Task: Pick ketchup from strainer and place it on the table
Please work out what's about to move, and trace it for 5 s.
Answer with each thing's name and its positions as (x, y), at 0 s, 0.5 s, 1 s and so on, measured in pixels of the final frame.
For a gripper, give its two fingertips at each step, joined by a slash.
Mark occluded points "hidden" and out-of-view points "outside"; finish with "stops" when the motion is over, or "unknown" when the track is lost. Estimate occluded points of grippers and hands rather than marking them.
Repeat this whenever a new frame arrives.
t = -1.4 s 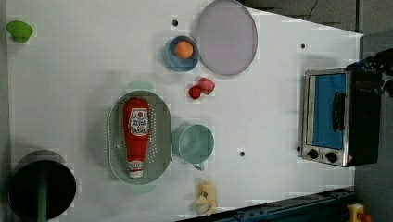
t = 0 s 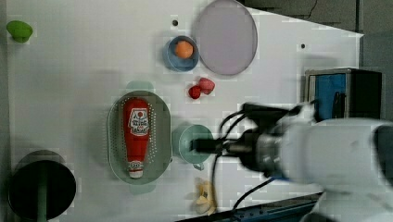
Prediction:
red ketchup bottle: (136, 134) (136, 134) (136, 134) (137, 136) (138, 137) (142, 138) (184, 122) (238, 107) (278, 106) (286, 109) (255, 123)
black robot gripper: (192, 145)/(190, 147) (153, 154)/(151, 150) (135, 158)/(142, 154) (132, 152)/(143, 149) (130, 145)/(145, 144) (131, 139)/(149, 139) (170, 122)/(184, 124) (225, 104)/(237, 109) (268, 101)/(281, 112) (278, 103)/(292, 117) (260, 110)/(273, 129)

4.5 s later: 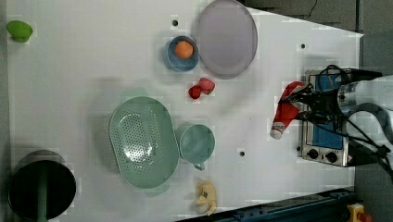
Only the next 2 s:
red ketchup bottle: (287, 109) (255, 123) (259, 127) stops
black robot gripper: (279, 102)/(293, 116) (259, 110)/(272, 130) (294, 90)/(312, 112) (351, 67)/(363, 96) (364, 72)/(372, 104)

